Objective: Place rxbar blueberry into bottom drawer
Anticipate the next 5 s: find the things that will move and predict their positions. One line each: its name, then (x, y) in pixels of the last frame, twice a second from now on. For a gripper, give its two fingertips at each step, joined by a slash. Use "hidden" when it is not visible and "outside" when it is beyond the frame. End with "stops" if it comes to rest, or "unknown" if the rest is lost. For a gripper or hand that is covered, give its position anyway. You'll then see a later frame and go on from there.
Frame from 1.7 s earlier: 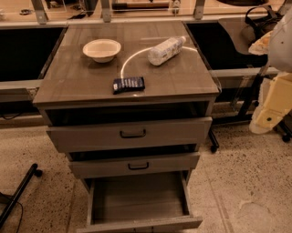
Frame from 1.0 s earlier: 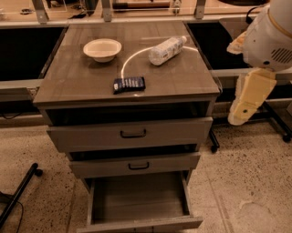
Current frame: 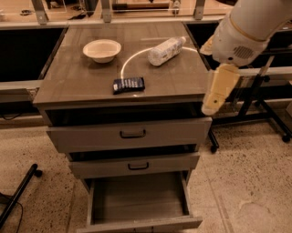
dark blue rxbar blueberry: (129, 85) (129, 85) (129, 85) (129, 85) (129, 85) (129, 85) (129, 85) (129, 85) (129, 86) (130, 87) (134, 89)
robot gripper with yellow fingers: (207, 112)/(202, 51) (184, 105)/(176, 48) (169, 104)/(161, 50) (158, 104)/(150, 55) (148, 105)/(140, 60) (143, 106)/(134, 63) (138, 106)/(128, 66) (133, 107)/(123, 70) (131, 103)/(125, 77) (130, 98)/(127, 83) (132, 97)/(130, 84)

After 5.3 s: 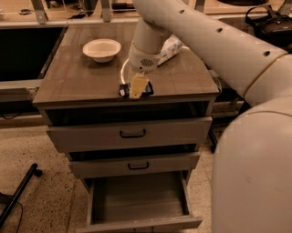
dark blue rxbar blueberry: (136, 90) (141, 99) (141, 109) (138, 111) (142, 119) (148, 131) (155, 142) (154, 146) (152, 161) (147, 171) (143, 177)
robot gripper with yellow fingers: (134, 96)/(131, 84) (138, 107)/(136, 92) (138, 118)/(136, 101) (135, 120)/(134, 102) (138, 127)/(137, 110) (144, 139)/(143, 122) (150, 150)/(150, 132) (150, 154)/(150, 137) (146, 167)/(149, 151) (142, 176)/(144, 161) (138, 183)/(141, 168)

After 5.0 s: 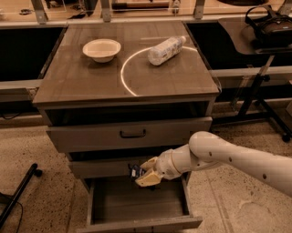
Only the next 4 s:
dark blue rxbar blueberry: (143, 177) (147, 182) (149, 187) (151, 192) (152, 195) (154, 197) stops
robot gripper with yellow fingers: (138, 183)/(141, 168) (141, 187)/(144, 172) (143, 192)/(146, 178) (145, 197)/(148, 184) (147, 199)/(150, 186) (149, 201)/(152, 189) stops

